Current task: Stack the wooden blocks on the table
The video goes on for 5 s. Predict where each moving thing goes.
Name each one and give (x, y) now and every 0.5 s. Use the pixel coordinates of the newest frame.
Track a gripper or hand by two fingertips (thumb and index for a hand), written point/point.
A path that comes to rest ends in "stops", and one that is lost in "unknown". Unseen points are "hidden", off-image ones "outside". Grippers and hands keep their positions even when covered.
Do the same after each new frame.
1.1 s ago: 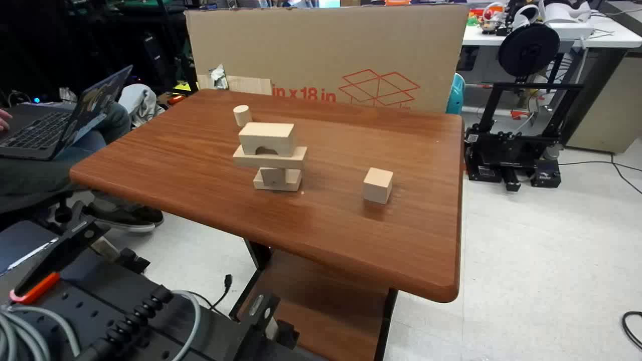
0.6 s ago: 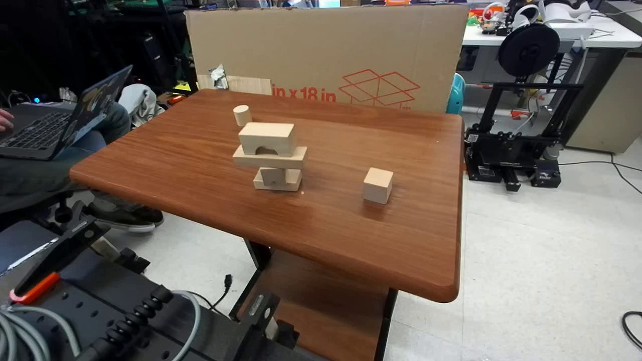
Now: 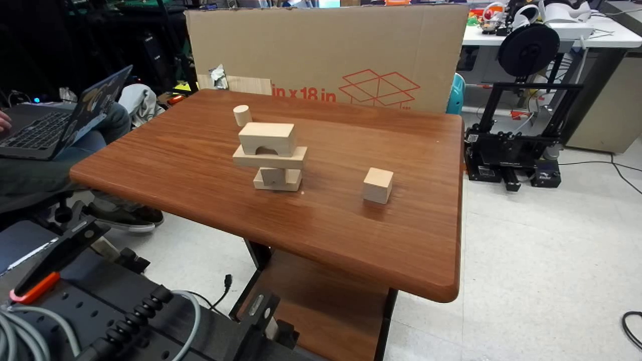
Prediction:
wooden cube block: (378, 186) (378, 186) (378, 186) (378, 186) (378, 186) (378, 186) (378, 186) (378, 186) (378, 186) (378, 180) (367, 144)
human hand: (2, 118)/(11, 119) (2, 118)/(10, 119) (1, 118)/(9, 119) (1, 118)/(8, 118) (2, 118)/(10, 119) (5, 120)/(19, 123) (3, 120)/(14, 124) (4, 121)/(16, 125) (5, 121)/(18, 124) (9, 122)/(25, 124) (10, 122)/(26, 125)
gripper: outside outside outside (458, 75)/(339, 62) (448, 135)/(352, 118) (438, 155)/(356, 140) (426, 165)/(353, 151) (428, 179)/(356, 168) (407, 190)/(358, 183) (389, 190)/(365, 187) (391, 139)/(367, 137)

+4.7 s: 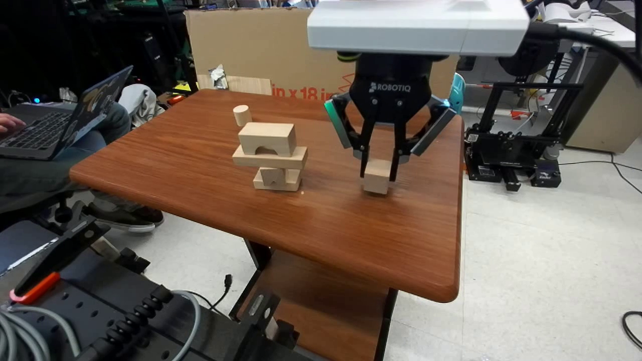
wooden cube block: (377, 176) (358, 115) (320, 100) (287, 96) (263, 96) (262, 104) (268, 115) (268, 118) (265, 119) stops
gripper: (391, 181)/(367, 178) (382, 107)/(357, 105) (336, 108)/(313, 106) (306, 100)/(280, 98) (283, 101)/(256, 100) (280, 107)/(253, 106) (292, 122)/(265, 122) (286, 121)/(260, 122) (281, 121)/(256, 122) (286, 116)/(237, 118) (307, 93)/(230, 97)

